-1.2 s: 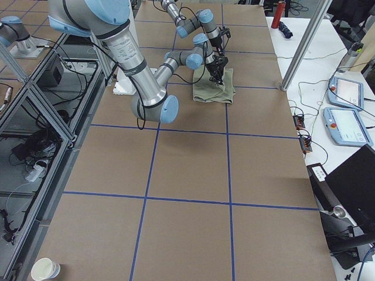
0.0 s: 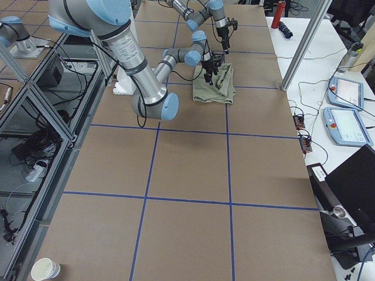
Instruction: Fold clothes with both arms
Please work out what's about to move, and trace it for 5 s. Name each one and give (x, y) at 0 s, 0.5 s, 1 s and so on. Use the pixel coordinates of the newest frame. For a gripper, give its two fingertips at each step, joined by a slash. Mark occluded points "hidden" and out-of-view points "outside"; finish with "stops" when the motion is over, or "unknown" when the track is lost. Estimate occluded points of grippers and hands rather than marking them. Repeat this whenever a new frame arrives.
robot's left gripper: (228, 49)/(227, 55) (228, 49)/(227, 55) (228, 49)/(227, 55) (228, 49)/(227, 54) (228, 49)/(227, 54) (228, 49)/(227, 54) (228, 49)/(227, 54) (227, 49)/(226, 54) (225, 47)/(224, 52) (223, 31)/(220, 38) (224, 7)/(219, 14)
robot's right gripper: (216, 75)/(212, 85) (212, 82)/(210, 90) (224, 88)/(221, 95) (244, 96)/(242, 103) (241, 84)/(239, 92) (231, 85)/(229, 92) (224, 93)/(224, 100) (230, 102)/(233, 107) (240, 96)/(243, 104) (240, 103)/(245, 114) (234, 142)/(244, 156)

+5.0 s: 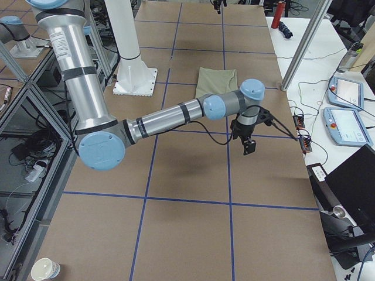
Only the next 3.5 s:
robot's left gripper: (224, 7)/(219, 14) outside/(212, 1) outside outside stops
robot's right gripper: (234, 141)/(244, 156) (202, 181)/(207, 201) (192, 180)/(196, 200) (191, 179)/(195, 200) stops

